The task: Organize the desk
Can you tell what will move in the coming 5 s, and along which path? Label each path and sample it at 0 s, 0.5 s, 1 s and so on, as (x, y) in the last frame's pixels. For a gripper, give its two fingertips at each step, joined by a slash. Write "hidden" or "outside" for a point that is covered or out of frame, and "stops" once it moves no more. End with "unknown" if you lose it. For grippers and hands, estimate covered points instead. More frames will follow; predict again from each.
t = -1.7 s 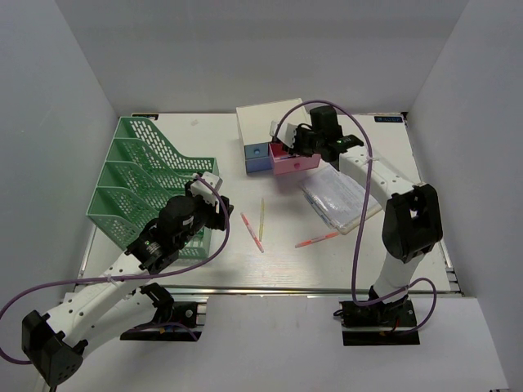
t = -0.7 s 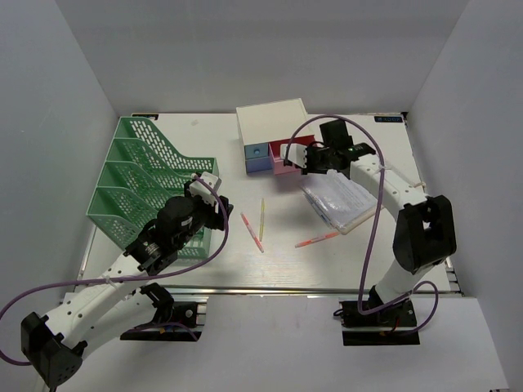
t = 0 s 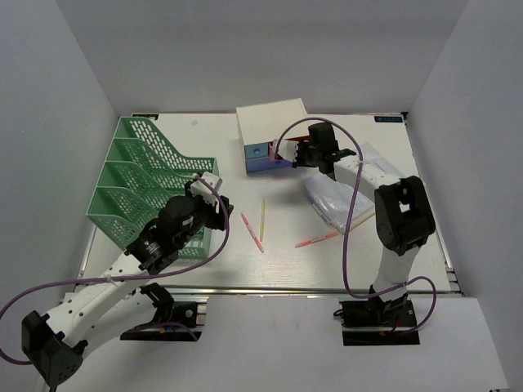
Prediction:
robot's left gripper: (212, 196)/(232, 206) (214, 197)/(233, 206) (255, 201)/(255, 201) (273, 184)/(287, 182) (273, 174)/(285, 171) (271, 170)/(281, 168) (276, 164)/(280, 163) (275, 167)/(279, 166) (276, 180)/(279, 180) (274, 193)/(274, 193) (267, 174)/(286, 174)
robot's right gripper: (301, 153)/(301, 153) (298, 150)/(298, 150) (321, 148)/(321, 148) (337, 171)/(337, 171) (337, 168)/(337, 168) (337, 168)/(337, 168) (337, 168)/(337, 168) (337, 168)/(337, 168) (339, 168)/(340, 168) (338, 170)/(341, 169) (330, 181)/(337, 174)

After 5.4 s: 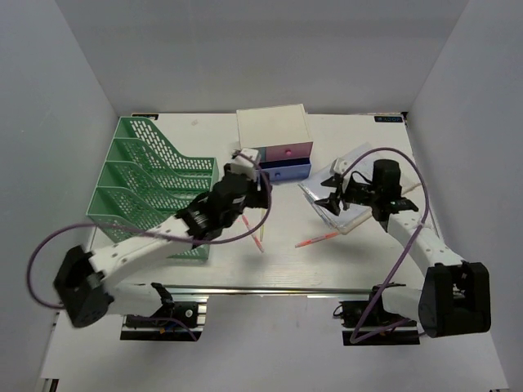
orange highlighter pen: (317, 240) (317, 240) (317, 240) (317, 240) (314, 231) (306, 203) hidden hidden hidden hidden hidden
robot's left gripper: (249, 180)/(270, 186) (212, 202)/(221, 206) (207, 200)/(223, 207) stops
robot's right gripper: (314, 200)/(321, 184) (300, 218)/(300, 207) (317, 240)/(313, 226) (319, 241)/(316, 229) (318, 242)/(316, 237) (310, 221)/(310, 221) (288, 179)/(288, 179) (274, 158)/(274, 158) stops

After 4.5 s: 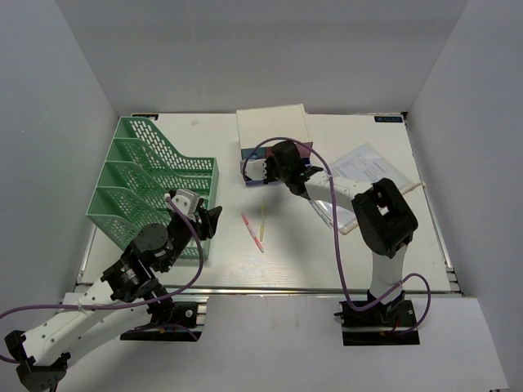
pink highlighter pen: (253, 232) (253, 232) (253, 232) (253, 232) (253, 232) (253, 232) (253, 232) (252, 232) (250, 223) (250, 212) hidden
robot's left gripper: (204, 198)/(221, 206) (204, 198)/(221, 206) (208, 200)/(217, 204) (209, 200)/(226, 209) (234, 212)/(251, 224) (244, 232)/(259, 231) (244, 229)/(255, 226) (247, 230)/(251, 229) (243, 226)/(244, 225) (261, 207)/(262, 208) (275, 192)/(275, 193)
robot's right gripper: (274, 161)/(274, 159) (274, 161)/(274, 157) (274, 167)/(274, 167) (308, 191)/(313, 185) (313, 213)/(320, 208) (327, 195)/(329, 194) (327, 193)/(329, 192) stops

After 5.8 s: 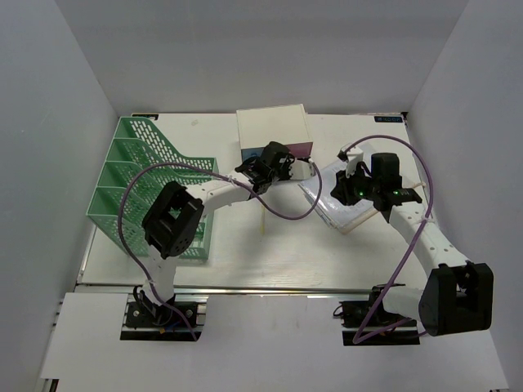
robot's left gripper: (276, 161)/(276, 163) (274, 157)/(274, 159) (275, 158)/(275, 160) (273, 159)/(273, 161) (272, 159)/(273, 164) (270, 158)/(271, 165) (267, 157)/(272, 172) (246, 193)/(262, 216) (237, 193)/(255, 214) stops
robot's right gripper: (331, 193)/(335, 190) (331, 193)/(335, 191) (331, 193)/(335, 191) (331, 193)/(335, 191) (331, 193)/(335, 190) (331, 193)/(335, 190) (326, 204)/(332, 198) (325, 212)/(334, 202) (326, 199)/(337, 189) (317, 193)/(325, 187) (314, 201)/(317, 199)

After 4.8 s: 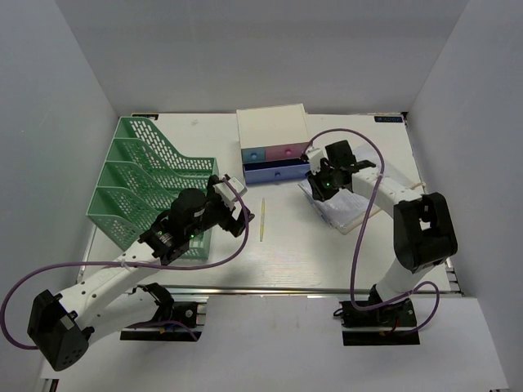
robot's right gripper: (314, 197)/(317, 195) (313, 206)/(317, 203) (314, 211)/(318, 207) (314, 212)/(314, 211) (306, 194)/(306, 194) (288, 164)/(288, 164) (278, 161)/(278, 161) (271, 166)/(271, 165) (271, 168)/(271, 167) (271, 164)/(271, 164) (272, 163)/(272, 160)

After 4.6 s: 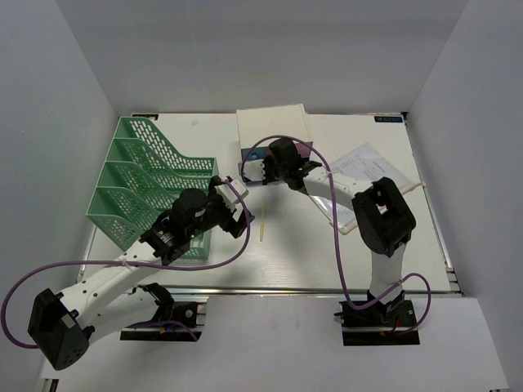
robot's left gripper: (236, 195)/(254, 216) (236, 195)/(254, 216) (236, 197)/(254, 218) (247, 210)/(259, 217) (253, 206)/(261, 208) (252, 212)/(264, 216) (254, 216)/(264, 219) (258, 219)/(267, 222) (261, 219)/(266, 221) (266, 216)/(267, 217) (278, 183)/(278, 185)
robot's right gripper: (271, 163)/(271, 163) (272, 163)/(272, 158) (272, 162)/(272, 162) (310, 179)/(319, 170) (330, 181)/(330, 181) (333, 180)/(333, 180) (334, 181)/(334, 181) stops

